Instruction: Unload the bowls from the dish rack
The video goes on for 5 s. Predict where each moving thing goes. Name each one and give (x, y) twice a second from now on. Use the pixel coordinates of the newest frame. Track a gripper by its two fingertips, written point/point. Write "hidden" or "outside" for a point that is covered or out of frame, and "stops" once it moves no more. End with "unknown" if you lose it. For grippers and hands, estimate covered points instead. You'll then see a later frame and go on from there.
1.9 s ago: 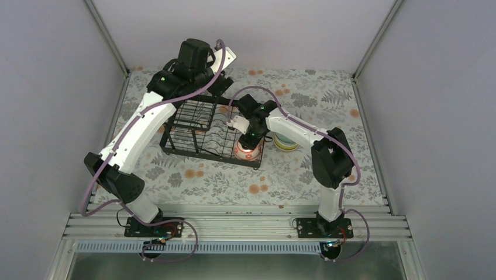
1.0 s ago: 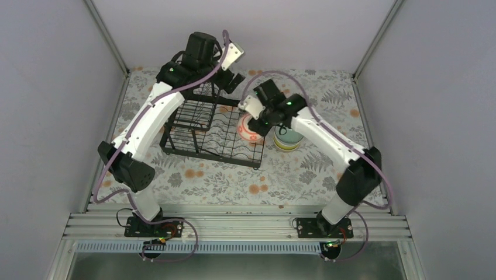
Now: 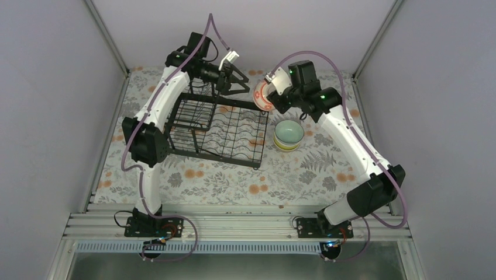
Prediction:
orange and white patterned bowl: (264, 96) (263, 86) (261, 85) (258, 82) (256, 81) (254, 80) (258, 81) (268, 83) hidden hidden hidden
robot's left gripper: (248, 81)/(249, 90) (258, 90)/(258, 99) (260, 87)/(260, 94) (258, 88)/(258, 91) (258, 86)/(258, 89) (258, 87)/(258, 89) (260, 89)/(260, 91) (266, 90)/(266, 92) (289, 110)/(290, 113) (290, 129)/(291, 132) (286, 134)/(287, 137)
robot's right gripper: (268, 97)/(277, 90) (269, 87)/(277, 80) (265, 88)/(273, 81) (262, 87)/(270, 80) (261, 89)/(269, 81) (260, 90)/(268, 83) (261, 94)/(274, 81) (294, 106)/(318, 89) (326, 121)/(355, 110) (341, 120)/(372, 113) (339, 120)/(370, 112)

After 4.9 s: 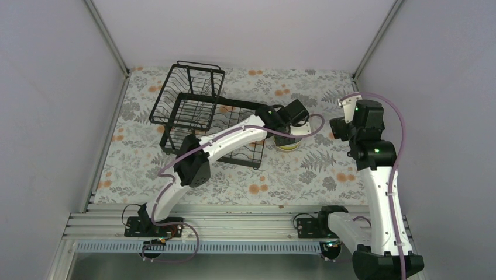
robot's left gripper: (287, 133)/(288, 136) (287, 136)/(288, 139) (290, 131)/(291, 146) (290, 120)/(291, 141) (284, 114)/(286, 139) (282, 98)/(287, 125) (226, 21)/(252, 48) outside/(184, 14) (89, 32)/(125, 36) (96, 64)/(127, 64) (99, 65)/(129, 64)
robot's right gripper: (340, 120)/(370, 112) (338, 121)/(368, 113) (337, 122)/(367, 114) (338, 122)/(369, 114) (342, 125)/(372, 118) (332, 127)/(360, 119) (309, 134)/(329, 123) (296, 123)/(316, 110) (284, 119)/(303, 104) (289, 126)/(310, 111) (293, 126)/(315, 112)

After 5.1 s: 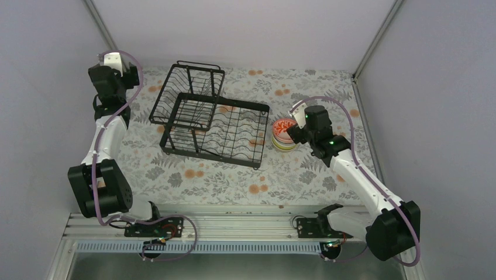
black wire dish rack: (208, 121) (208, 121) (208, 121) (208, 121) (208, 121) (208, 121) (208, 119) (207, 106) (211, 94) (216, 84) (220, 76)
robot's left gripper: (100, 65)/(130, 64) (106, 67)/(135, 66) (108, 68)/(137, 69) (103, 65)/(133, 66) (106, 68)/(135, 70) (106, 69)/(135, 71) (107, 70)/(136, 72) stops
robot's right gripper: (293, 126)/(315, 113) (292, 134)/(313, 119) (286, 118)/(308, 101) (252, 135)/(258, 119) (241, 169)/(243, 154) (237, 168)/(238, 158) (239, 162)/(239, 161) (238, 146)/(238, 146) (240, 125)/(240, 125) (247, 119)/(248, 109) (255, 111)/(258, 96)

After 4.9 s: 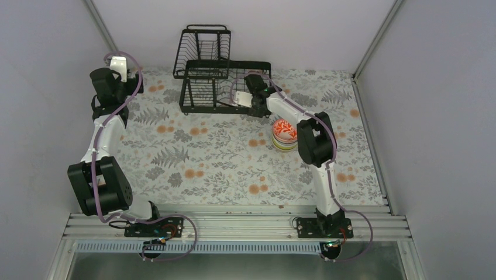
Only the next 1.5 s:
robot's left gripper: (110, 71)/(138, 73) (114, 70)/(141, 73) (121, 71)/(148, 75) unknown
robot's right gripper: (254, 112)/(257, 97) (252, 109)/(260, 87) (272, 105)/(291, 86) unknown

